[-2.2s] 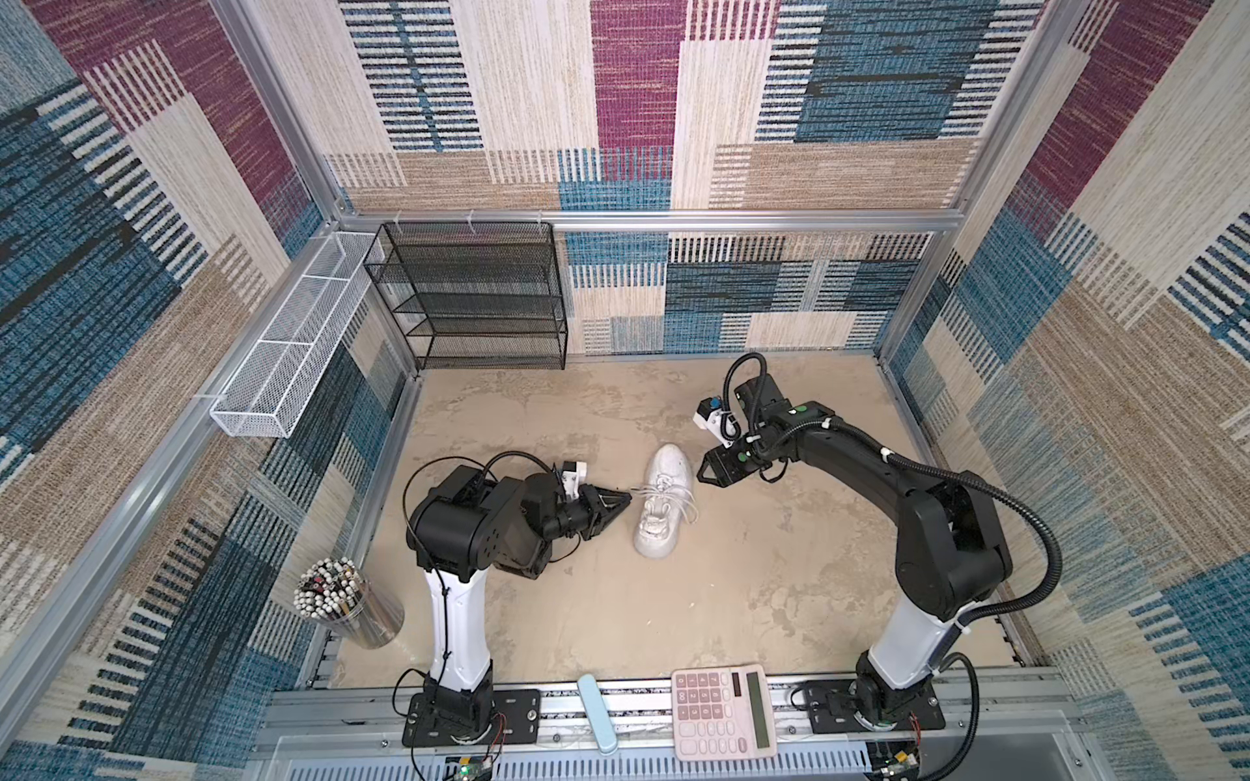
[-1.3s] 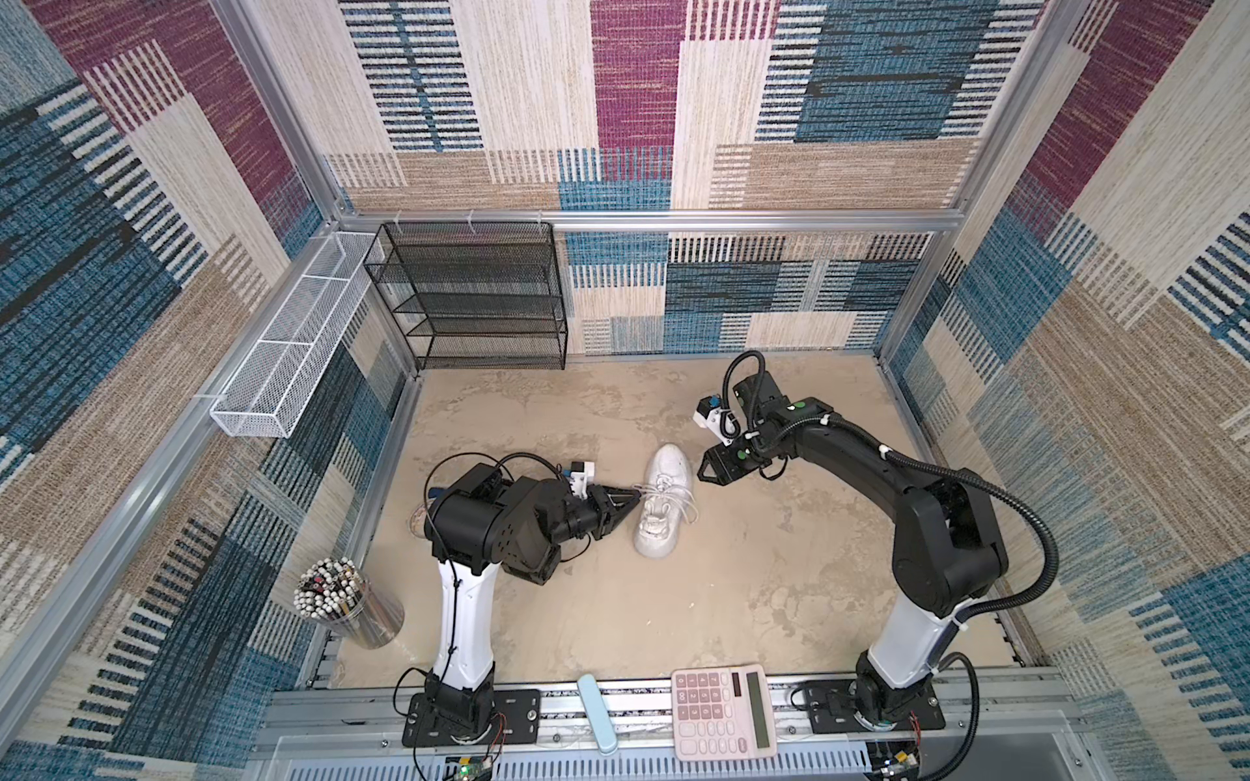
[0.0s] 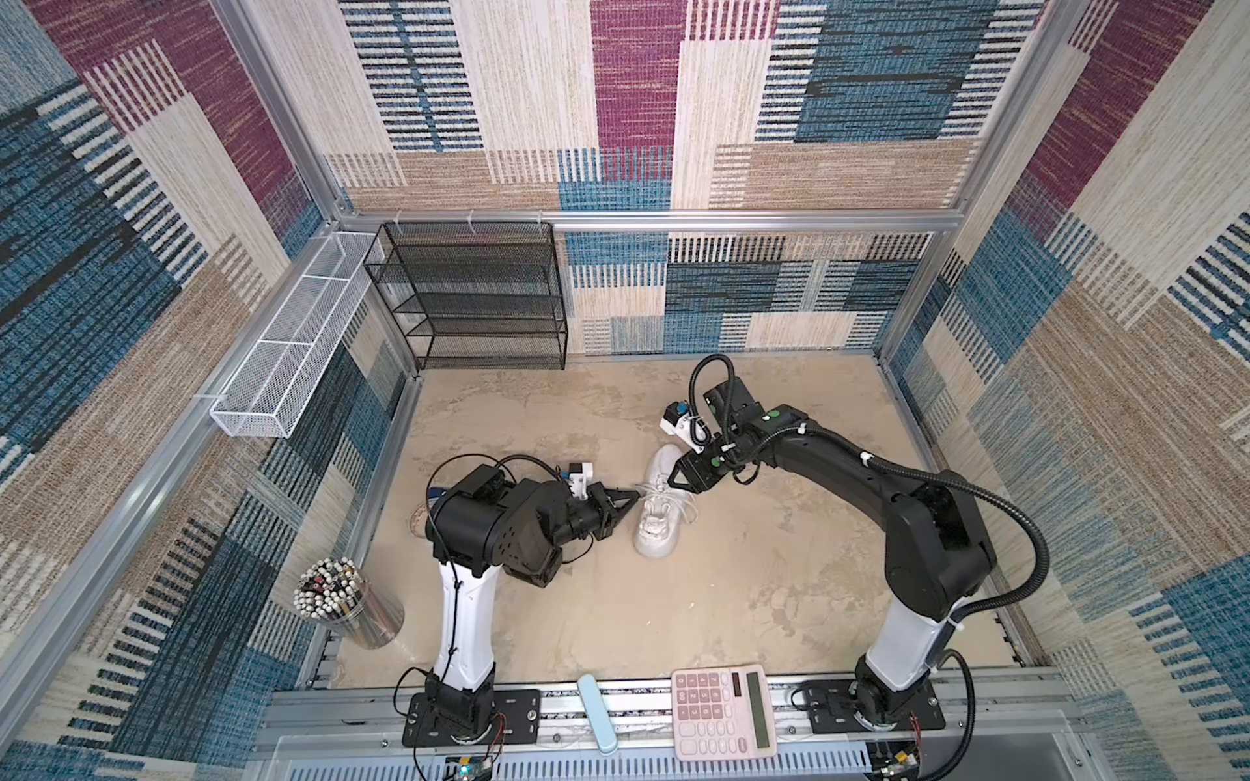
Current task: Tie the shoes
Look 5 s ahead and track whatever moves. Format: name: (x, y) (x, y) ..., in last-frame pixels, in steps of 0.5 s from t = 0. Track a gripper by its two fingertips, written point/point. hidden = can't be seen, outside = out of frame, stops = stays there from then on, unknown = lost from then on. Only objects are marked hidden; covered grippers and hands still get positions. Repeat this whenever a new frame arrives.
robot's left gripper: (638, 496)/(638, 496) (634, 494)/(634, 494) (632, 492)/(633, 491) (630, 492)/(630, 492) (623, 494)/(623, 494) (619, 496)/(619, 496) (617, 496)/(617, 496) (614, 496)/(614, 496) (611, 506)/(628, 490) (597, 499)/(616, 487) (617, 504)/(633, 493)
robot's right gripper: (670, 482)/(684, 471) (649, 485)/(661, 473) (651, 494)/(658, 487) (656, 497)/(662, 490) (657, 499)/(663, 492) (658, 499)/(664, 492) (659, 500)/(664, 494) (659, 500)/(663, 495) (657, 492)/(667, 481) (663, 476)/(679, 462) (664, 481)/(676, 470)

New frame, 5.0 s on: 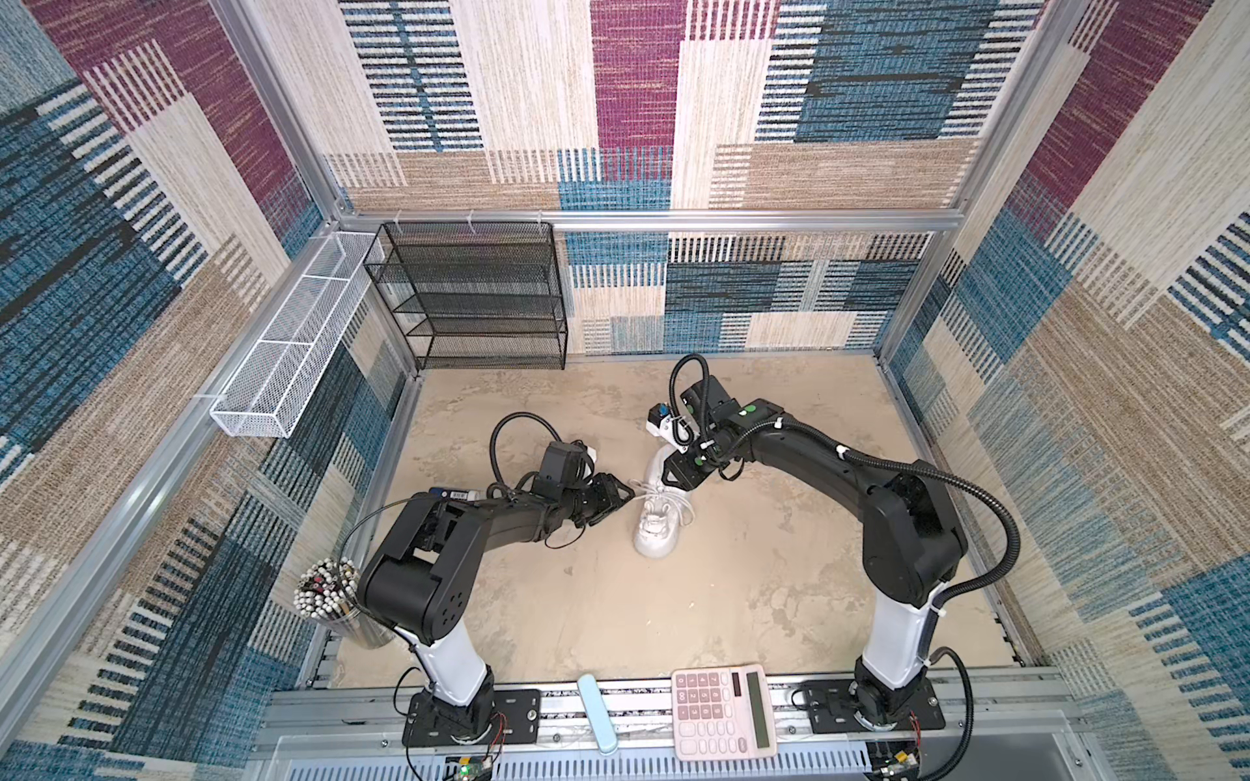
robot's left gripper: (618, 503)/(633, 494) (625, 497)/(632, 492) (629, 494)/(630, 494) (626, 484)/(626, 484) (623, 469)/(623, 469) (623, 463)/(623, 463) (622, 463)/(622, 463) (616, 464)/(616, 464) (608, 465)/(608, 465) (608, 493)/(608, 493) (594, 499)/(611, 485)
robot's right gripper: (664, 482)/(676, 471) (661, 488)/(671, 478) (658, 492)/(666, 483) (653, 490)/(660, 482) (646, 488)/(656, 476) (645, 492)/(653, 482) (643, 494)/(647, 488) (645, 491)/(648, 487) (647, 492)/(650, 489) (649, 496)/(654, 489) (651, 479)/(666, 463)

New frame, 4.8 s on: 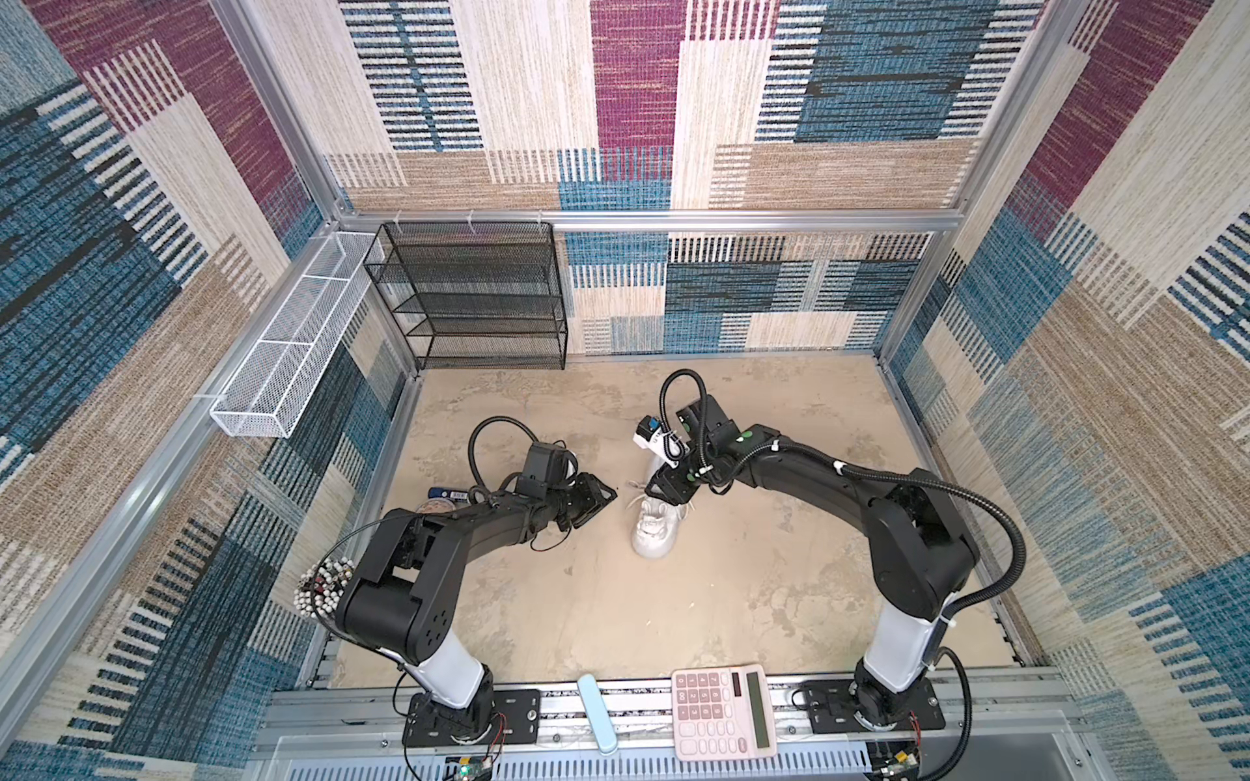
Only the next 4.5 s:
robot's left gripper: (602, 505)/(616, 494) (589, 496)/(608, 482) (520, 454)/(568, 451) (490, 496)/(542, 497) (474, 490)/(526, 489) (467, 490)/(515, 487) (469, 464)/(516, 461) stops
robot's right gripper: (647, 491)/(661, 475) (659, 472)/(677, 459) (731, 445)/(772, 436) (820, 472)/(873, 484) (817, 461)/(870, 470) (812, 442)/(863, 447) (809, 444)/(860, 449) (779, 406)/(823, 407) (783, 369)/(813, 385) (784, 406)/(823, 421)

